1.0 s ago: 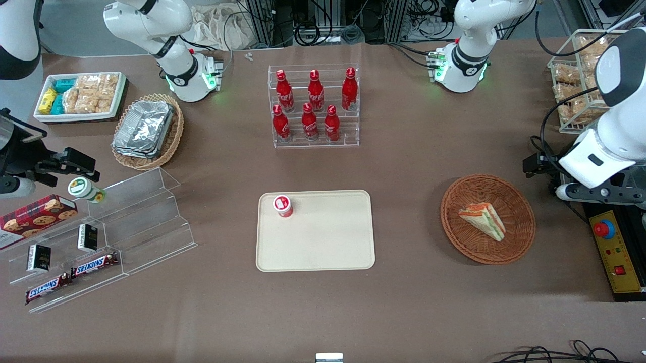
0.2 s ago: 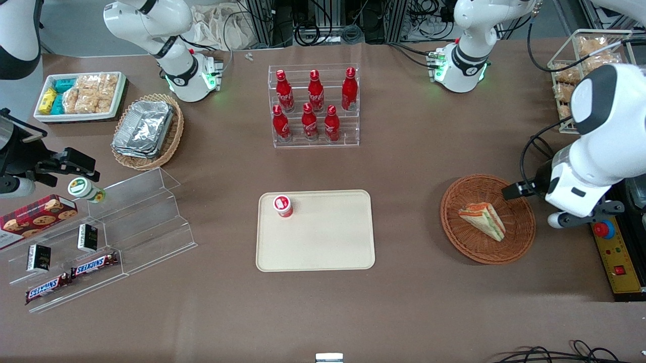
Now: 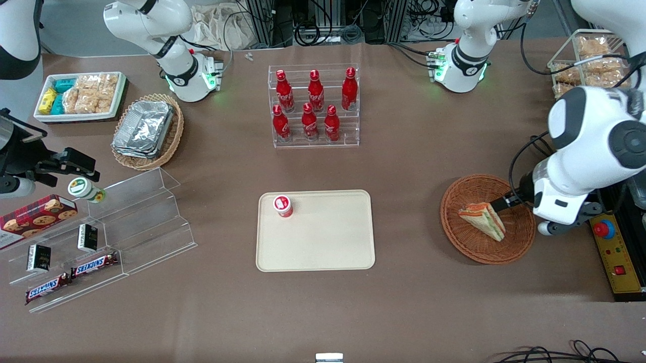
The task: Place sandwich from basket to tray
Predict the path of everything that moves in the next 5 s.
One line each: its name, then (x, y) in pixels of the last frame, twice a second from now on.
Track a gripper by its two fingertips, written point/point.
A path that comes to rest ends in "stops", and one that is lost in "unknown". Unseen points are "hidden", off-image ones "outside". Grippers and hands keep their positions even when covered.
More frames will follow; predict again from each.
triangular sandwich: (483, 219) (483, 219) (483, 219) (483, 219) (485, 219) (492, 221) (501, 220) (470, 212) (402, 220) (379, 220) (357, 220)
gripper: (496, 208)/(525, 194) (487, 215)/(506, 195) (484, 217)/(500, 197) (482, 220)/(494, 198) (480, 220)/(486, 206) (487, 222)/(490, 214) (498, 219)/(501, 213) (465, 206)/(470, 201) (394, 205)/(400, 204) (362, 207)/(367, 207) (354, 211)/(360, 210)

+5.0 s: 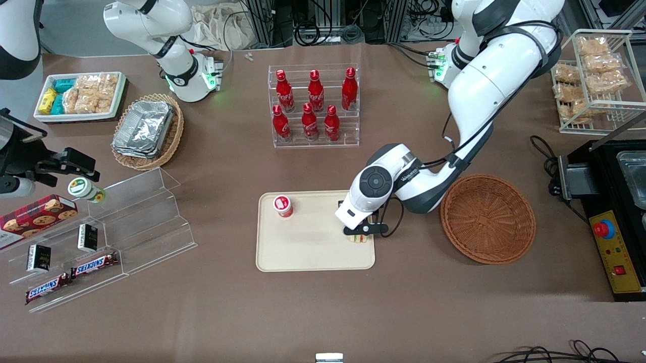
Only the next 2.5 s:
gripper: (354, 211)/(360, 210) (348, 219)/(373, 216) (367, 217)/(397, 212) (392, 214)/(424, 207) (429, 197)/(463, 190) (503, 182)/(540, 179)

